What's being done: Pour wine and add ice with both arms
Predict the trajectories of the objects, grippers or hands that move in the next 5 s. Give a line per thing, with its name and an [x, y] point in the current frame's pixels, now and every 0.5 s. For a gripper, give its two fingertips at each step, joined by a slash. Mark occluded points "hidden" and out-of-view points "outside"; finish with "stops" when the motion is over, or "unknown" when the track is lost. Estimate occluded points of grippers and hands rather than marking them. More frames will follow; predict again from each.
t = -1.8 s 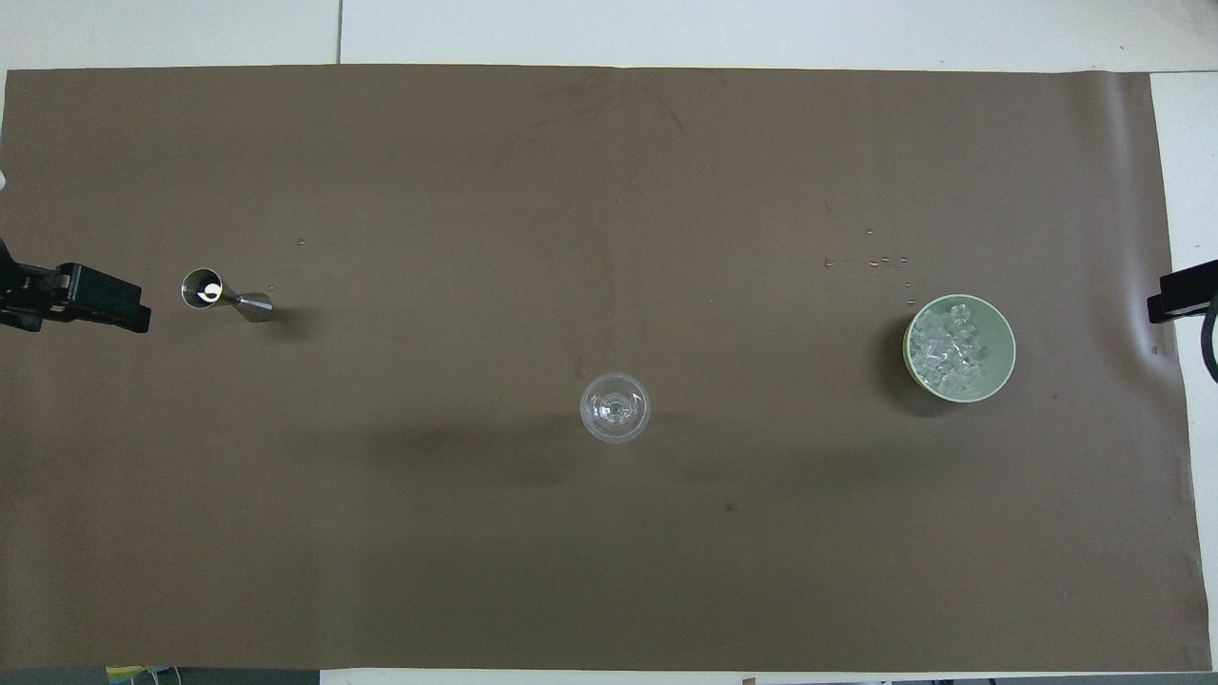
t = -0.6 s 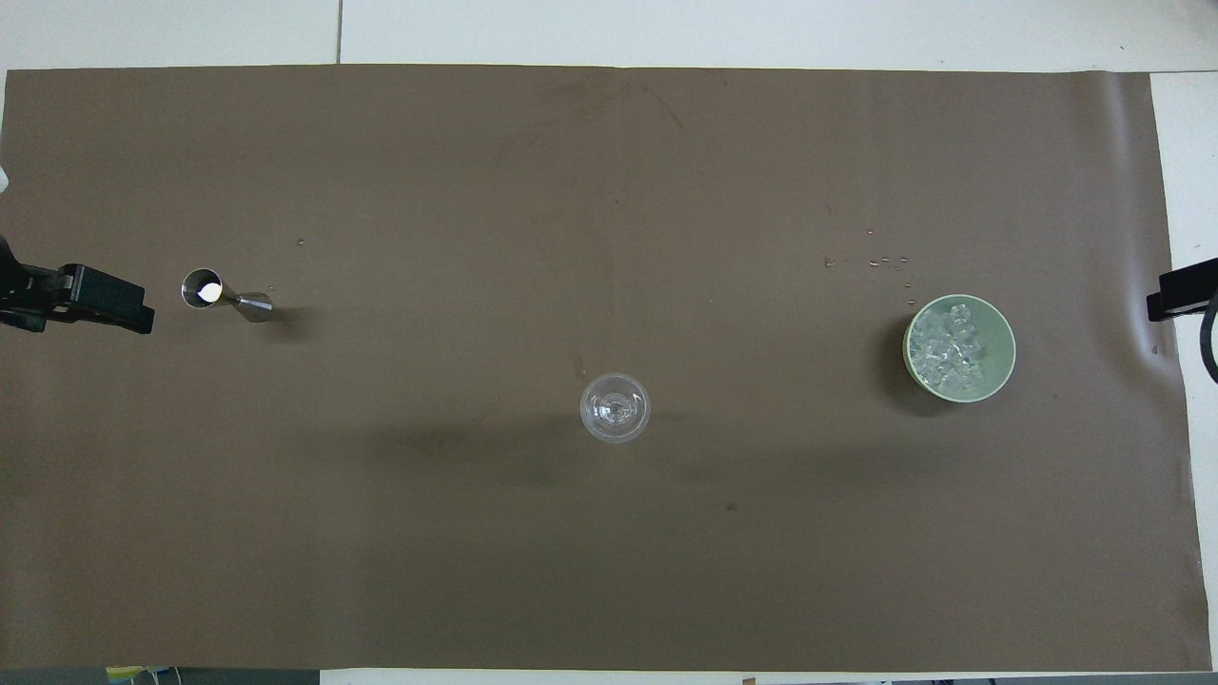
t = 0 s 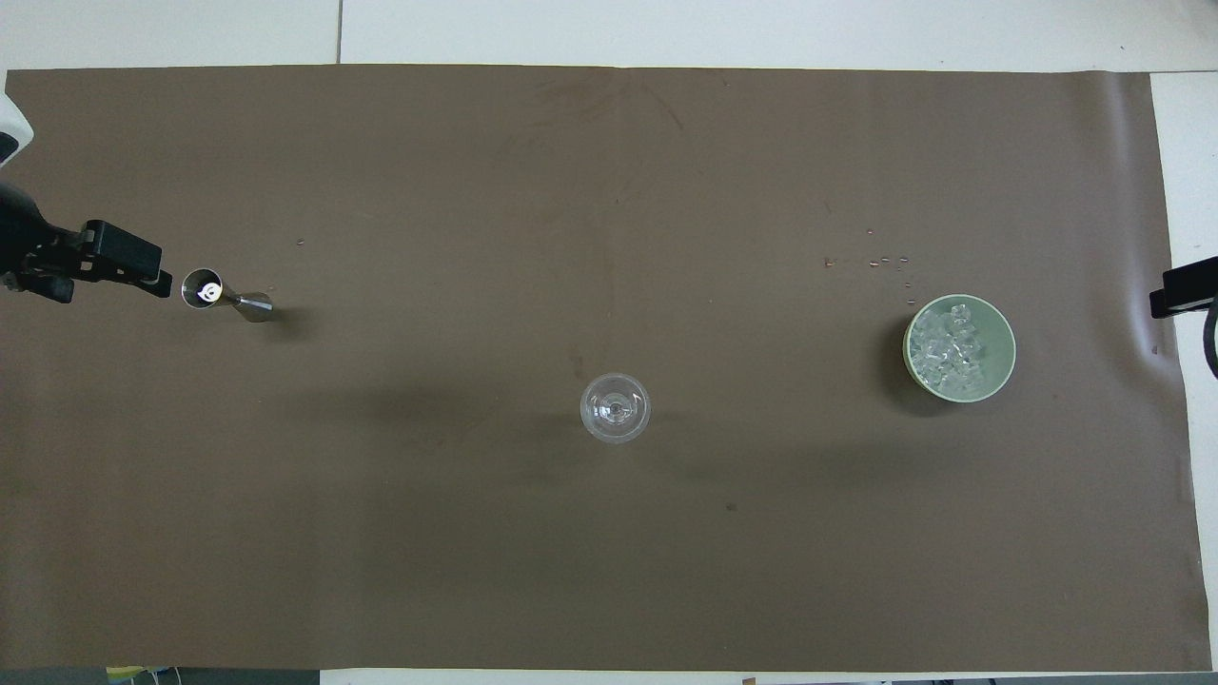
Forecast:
robot's left gripper: [160, 283]/[68, 291] [176, 226]/[108, 278] [168, 207]/[133, 276] [137, 206]/[121, 277] [154, 251]/[149, 320] [169, 270]/[181, 337] [184, 278]/[209, 338] [208, 271]/[237, 329] [218, 270]/[248, 327] [231, 276]/[248, 308] [225, 276]/[233, 291]
robot's right gripper: outside/[1164, 304] outside/[1159, 306] [1175, 303]/[1080, 300] [1107, 309]/[1024, 318] [1056, 305]/[982, 318] [1012, 297]/[944, 328] [992, 300]/[940, 350] [985, 326]/[938, 371] [967, 328]/[930, 363] [957, 329]/[922, 362] [952, 328]/[922, 358]

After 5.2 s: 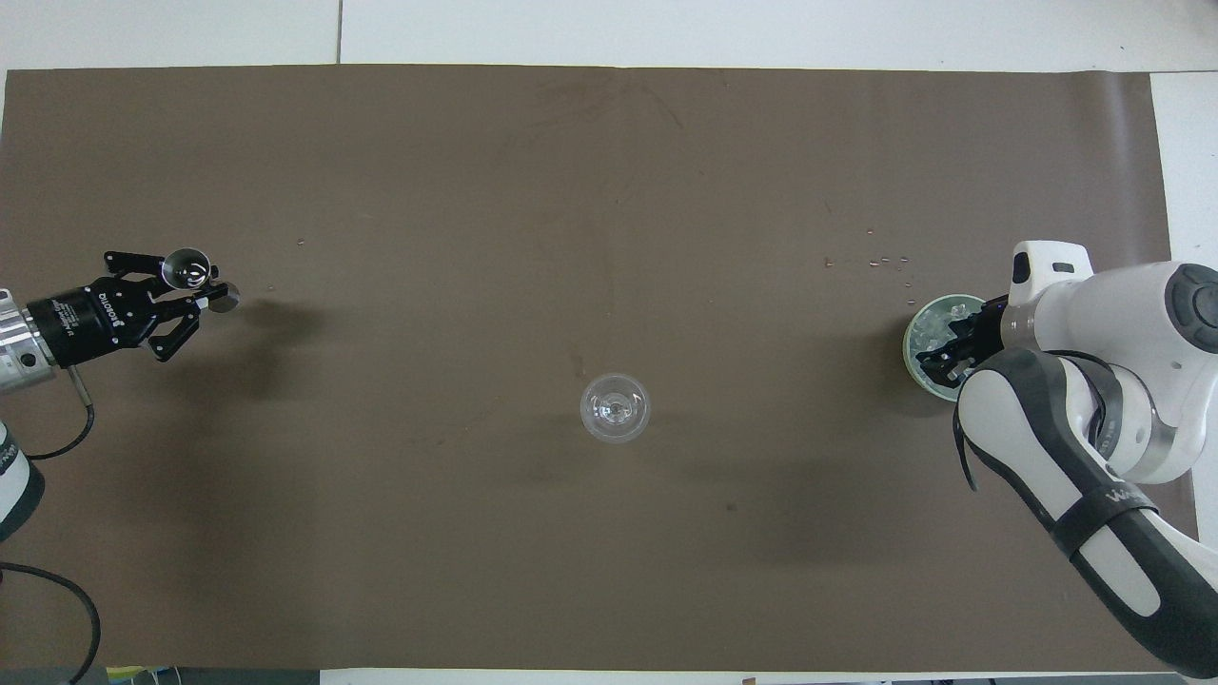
steel jigger: [202, 282] [217, 272] [319, 280] [480, 317] [531, 369] [558, 396] [578, 392] [581, 401] [579, 405] [576, 396] [567, 382]
clear ice cube: [933, 358] [933, 358] [933, 358] [933, 358] [933, 358] [933, 356] [933, 356] [934, 351] [938, 339] [943, 322] [933, 308]
robot's left gripper: [214, 271]/[222, 285] [230, 259]/[239, 276] [341, 265]/[349, 286] [499, 312]/[506, 333] [527, 351]/[530, 372] [548, 374]/[549, 394] [561, 365]/[560, 385] [562, 379]/[558, 398] [560, 379]/[554, 398] [556, 370]/[549, 388] [558, 362]/[549, 379]
robot's right gripper: [953, 328]/[923, 357] [952, 330]/[926, 355] [950, 332]/[927, 354] [949, 334]/[927, 355] [950, 336]/[929, 356] [948, 340]/[933, 354] [947, 342]/[934, 353] [947, 341]/[934, 352] [953, 324]/[940, 336] [958, 308]/[945, 321] [946, 297]/[932, 309]

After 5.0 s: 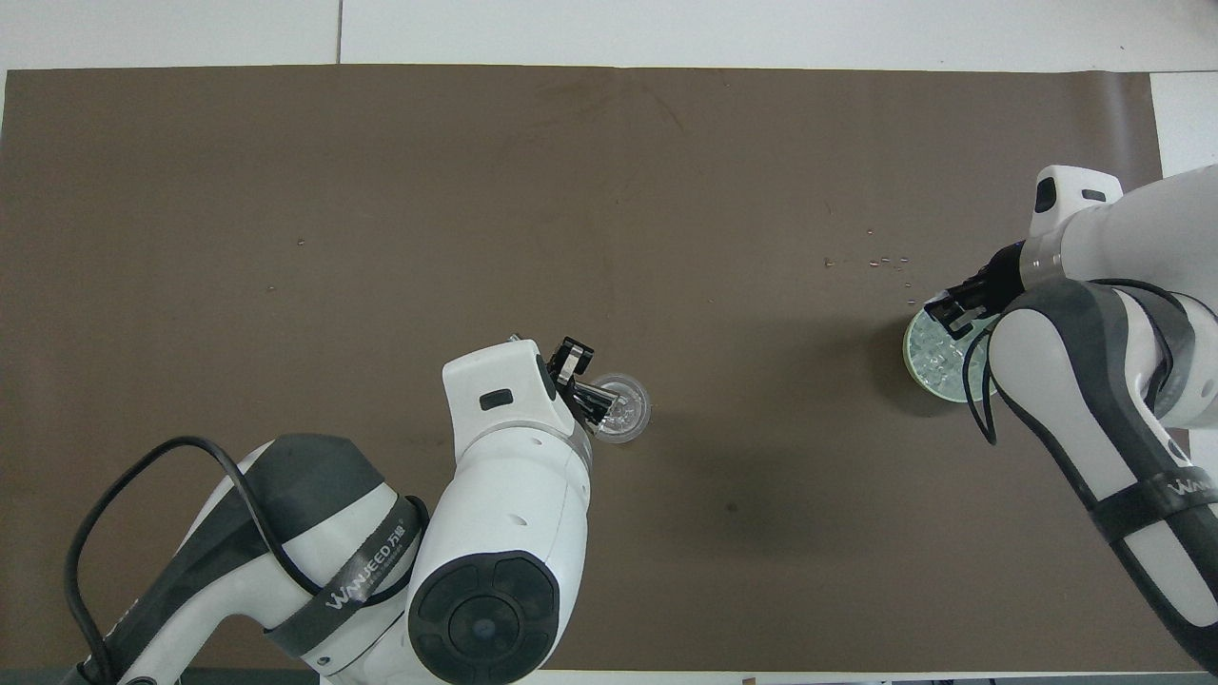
steel jigger: [567, 382] [564, 381] [566, 385] [529, 362] [433, 305] [321, 267] [263, 268] [221, 284] [219, 301] [230, 309] [228, 311]
clear ice cube: [933, 308] [955, 311] [983, 332] [984, 348] hidden hidden hidden hidden hidden hidden [615, 407]
robot's left gripper: [558, 362]/[549, 379] [560, 362]/[550, 379] [558, 360]/[548, 377] [524, 342]/[520, 362] [415, 285]/[416, 305] [334, 256]/[338, 274] [276, 262]/[281, 278] [228, 273]/[234, 287] [237, 290]/[244, 303] [241, 294]/[250, 309] [213, 291]/[242, 351]
robot's right gripper: [946, 298]/[932, 309] [969, 300]/[953, 312] [999, 316]/[983, 329] [996, 337]/[976, 347] [878, 352]/[853, 356] [721, 363]/[695, 364] [631, 367]/[607, 368] [625, 394]/[602, 395] [629, 400]/[605, 402] [635, 402]/[596, 405] [687, 349]/[641, 348]

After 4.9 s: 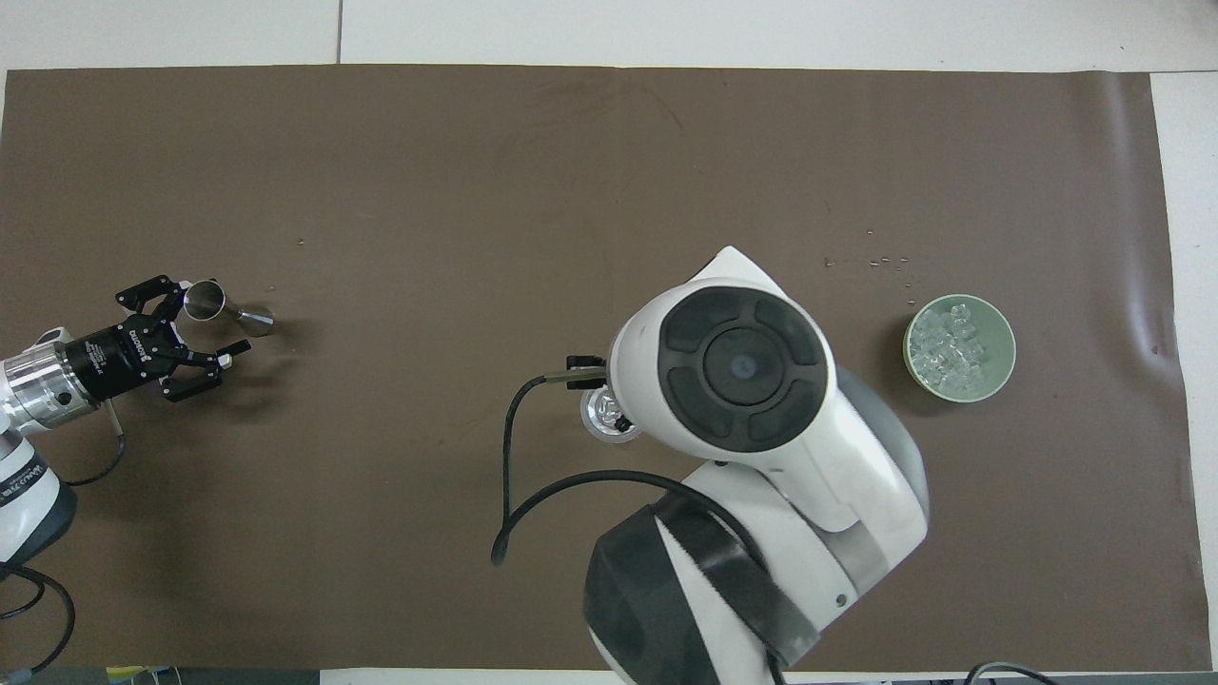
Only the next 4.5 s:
robot's left gripper: [216, 286]/[244, 338] [201, 314]/[213, 382] [164, 283]/[138, 349] [85, 201]/[41, 268] [172, 213]/[91, 250] [167, 259]/[71, 271] [145, 296]/[43, 304] [141, 317]/[38, 324] [139, 308]/[37, 308] [136, 308]/[34, 307]
robot's right gripper: [659, 370]/[619, 371] [901, 292]/[809, 282] [1119, 275]/[1018, 262] outside/[1117, 323] outside/[1154, 332] outside/[1151, 329] outside/[1164, 322] stops

